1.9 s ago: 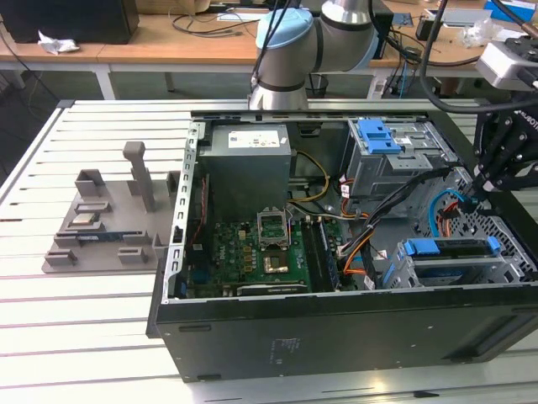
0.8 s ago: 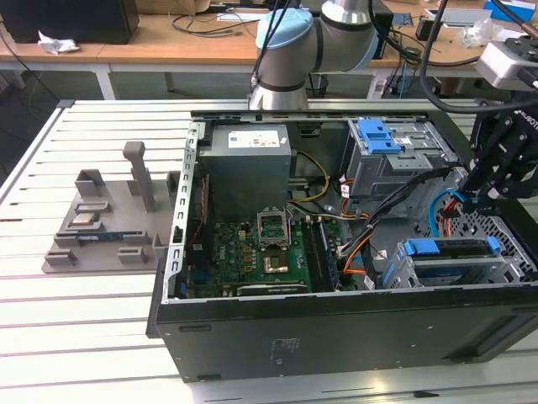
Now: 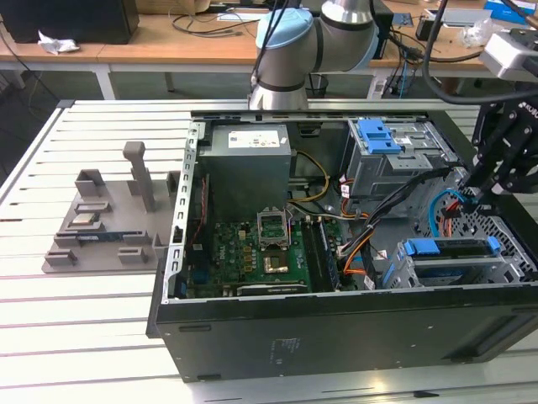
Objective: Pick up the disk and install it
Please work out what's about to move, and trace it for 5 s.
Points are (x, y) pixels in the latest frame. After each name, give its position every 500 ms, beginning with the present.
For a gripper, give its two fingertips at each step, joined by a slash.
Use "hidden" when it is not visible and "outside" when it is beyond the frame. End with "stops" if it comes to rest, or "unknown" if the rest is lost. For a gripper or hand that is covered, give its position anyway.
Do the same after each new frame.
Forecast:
multicolored SATA power cable: (451, 210) (451, 210) (451, 210) (451, 210) (452, 211) (454, 215) (456, 221) (455, 223) stops
black robot gripper: (462, 186)/(471, 206) (463, 190)/(470, 206) (463, 194)/(469, 206) (464, 198)/(468, 206) (465, 201)/(468, 207) (467, 211)/(469, 216) (469, 225)/(472, 230) (466, 230)/(468, 235) (463, 235)/(465, 240) stops

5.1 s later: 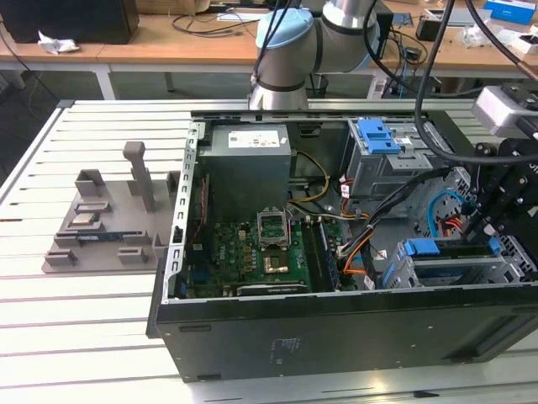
black robot gripper: (461, 237)/(464, 242) (460, 237)/(463, 242) (462, 234)/(465, 239) (469, 225)/(471, 230) (475, 216)/(478, 222) (481, 207)/(485, 213) (483, 204)/(486, 210) (483, 203)/(486, 209) (477, 192)/(487, 212) (468, 195)/(479, 216) (462, 202)/(471, 218)

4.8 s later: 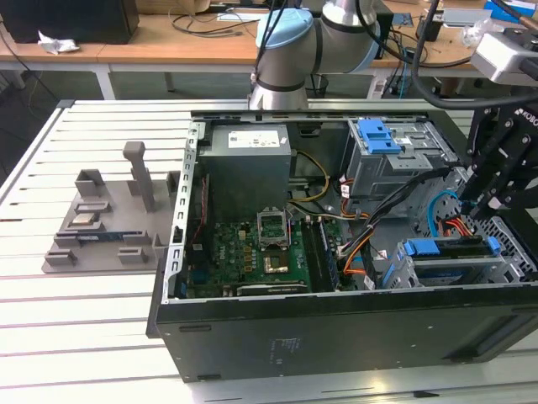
blue SATA data cable: (444, 205) (444, 206) (444, 207) (444, 210) (443, 212) (443, 215) (443, 216) stops
black robot gripper: (462, 199)/(473, 218) (462, 207)/(469, 217) (462, 213)/(465, 219) (461, 219)/(465, 225) (459, 228)/(462, 233) (457, 235)/(461, 240) (456, 238)/(459, 243) (454, 239)/(458, 244) (453, 239)/(456, 244) stops

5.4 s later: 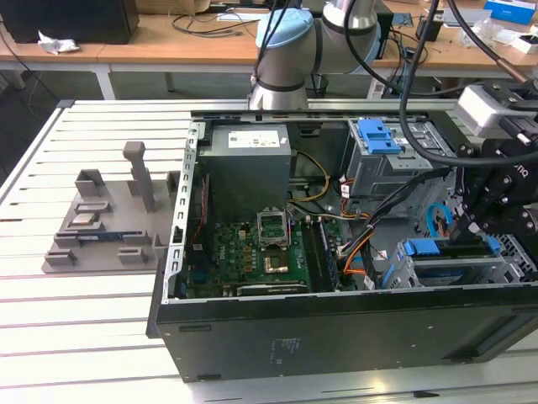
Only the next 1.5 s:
black robot gripper: (450, 237)/(453, 242) (449, 236)/(452, 241) (451, 231)/(456, 238) (456, 224)/(461, 232)

